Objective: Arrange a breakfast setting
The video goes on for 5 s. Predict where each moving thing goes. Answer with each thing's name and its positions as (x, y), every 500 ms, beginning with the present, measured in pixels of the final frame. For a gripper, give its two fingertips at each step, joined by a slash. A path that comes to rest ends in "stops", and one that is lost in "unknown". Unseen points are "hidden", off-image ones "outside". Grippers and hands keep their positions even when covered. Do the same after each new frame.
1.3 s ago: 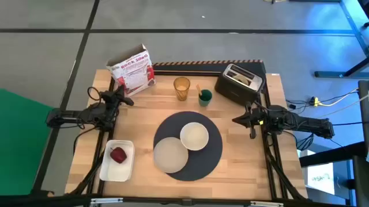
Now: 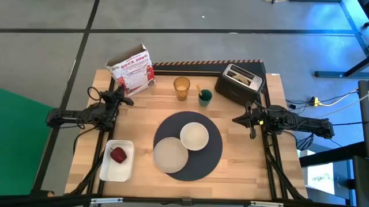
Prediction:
robot's left gripper: (124, 85)/(124, 85) (124, 85)/(124, 85) (124, 85)/(124, 85) (124, 85)/(124, 85) (124, 85)/(124, 85) (124, 84)/(124, 84) (124, 84)/(124, 84) (126, 83)/(126, 83) (117, 74)/(117, 74) (107, 51)/(118, 56) (98, 55)/(113, 60)
robot's right gripper: (232, 121)/(232, 121) (232, 121)/(232, 121) (232, 121)/(232, 121) (232, 119)/(232, 119) (232, 116)/(232, 116) (248, 100)/(248, 100) (247, 98)/(247, 98) (238, 101)/(237, 100) (235, 86)/(238, 82) (225, 73)/(229, 68) (225, 73)/(229, 68)

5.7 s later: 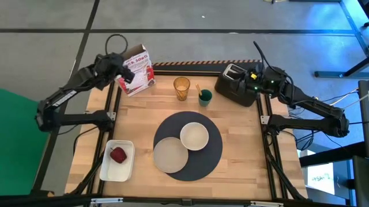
robot's left gripper: (118, 60)/(129, 66) (138, 59)/(143, 62) (147, 49)/(147, 49) (139, 39)/(145, 43) (114, 51)/(124, 57) (119, 68)/(128, 73) (121, 67)/(129, 71) (119, 67)/(128, 73) (115, 62)/(124, 68) (110, 61)/(122, 67) (111, 72)/(125, 77)

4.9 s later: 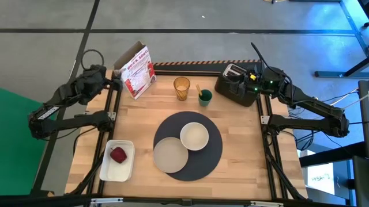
white and red cereal box: (135, 71) (135, 71) (135, 71) (134, 70) (135, 69) (142, 61) (150, 64) (162, 84) (168, 99) (167, 105) (169, 108)
robot's left gripper: (108, 69)/(122, 74) (119, 81)/(132, 84) (125, 84)/(137, 87) (126, 84)/(136, 87) (130, 83)/(135, 85) (130, 68)/(135, 71) (128, 68)/(132, 75) (143, 80)/(143, 88) (148, 85)/(145, 92) (154, 89)/(150, 94) (154, 92)/(150, 98)
robot's right gripper: (223, 82)/(226, 77) (222, 84)/(225, 79) (222, 85)/(225, 80) (222, 86)/(224, 81) (222, 86)/(224, 81) (222, 86)/(225, 80) (222, 88)/(224, 81) stops

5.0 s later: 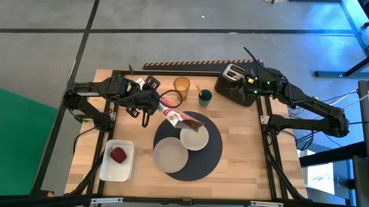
white and red cereal box: (169, 108) (176, 104) (177, 105) (179, 106) (180, 107) (181, 106) (182, 105) (185, 104) (192, 107) (201, 108) (206, 109)
robot's left gripper: (154, 92)/(150, 98) (158, 95)/(155, 101) (160, 97)/(159, 101) (163, 99)/(162, 102) (163, 102)/(163, 104) (161, 104)/(161, 104) (164, 101)/(164, 101) (166, 102)/(166, 103) (167, 101)/(166, 108) (169, 110)/(168, 119) (183, 108)/(182, 117)
robot's right gripper: (222, 90)/(225, 84) (208, 101)/(208, 90) (195, 106)/(196, 93) (192, 101)/(193, 100) (195, 98)/(195, 97) (215, 93)/(216, 83) (200, 105)/(201, 92) (195, 101)/(195, 101) (200, 97)/(200, 97) (203, 95)/(203, 95) (209, 89)/(209, 89)

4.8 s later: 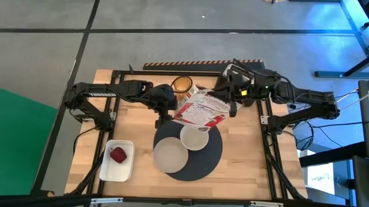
white and red cereal box: (205, 108) (208, 110) (209, 111) (204, 113) (190, 115) (190, 112) (175, 104) (155, 104) (144, 107) stops
white bowl: (194, 136) (194, 136) (194, 136) (191, 135) (178, 128) (180, 129) stops
robot's left gripper: (176, 111)/(175, 119) (191, 109)/(190, 118) (191, 113)/(190, 121) (182, 113)/(182, 116) (179, 105)/(179, 109) (178, 103)/(177, 107) (154, 97)/(154, 101) (139, 95)/(139, 99) (132, 98)/(131, 102) stops
robot's right gripper: (208, 91)/(208, 91) (210, 88)/(210, 88) (214, 86)/(214, 86) (223, 84)/(223, 81) (242, 77)/(242, 68) (229, 84)/(230, 76) (222, 95)/(227, 92) (201, 112)/(206, 110) (191, 118)/(195, 117) (188, 124)/(192, 122) (189, 125)/(191, 123)

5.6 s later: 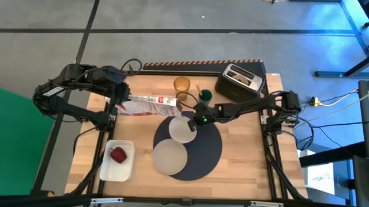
white and red cereal box: (145, 106) (147, 107) (150, 107) (158, 113) (166, 118) (172, 121) (172, 98) (169, 93) (169, 95) (169, 97) (169, 100)
white bowl: (183, 129) (193, 130) (196, 132) stops
robot's left gripper: (132, 96)/(131, 100) (135, 97)/(134, 101) (142, 98)/(141, 102) (145, 98)/(143, 103) (155, 102)/(153, 105) (155, 99)/(153, 102) (145, 90)/(145, 90) (144, 90)/(144, 90) (152, 95)/(152, 95) (155, 91)/(155, 91) (156, 91)/(156, 91)
robot's right gripper: (190, 122)/(190, 122) (202, 121)/(202, 121) (202, 124)/(204, 121) (212, 112)/(218, 107) (219, 103)/(225, 99) (215, 104)/(221, 99) (204, 96)/(206, 87) (215, 81)/(217, 69) (224, 84)/(230, 75) (227, 86)/(232, 77) (226, 87)/(232, 78)

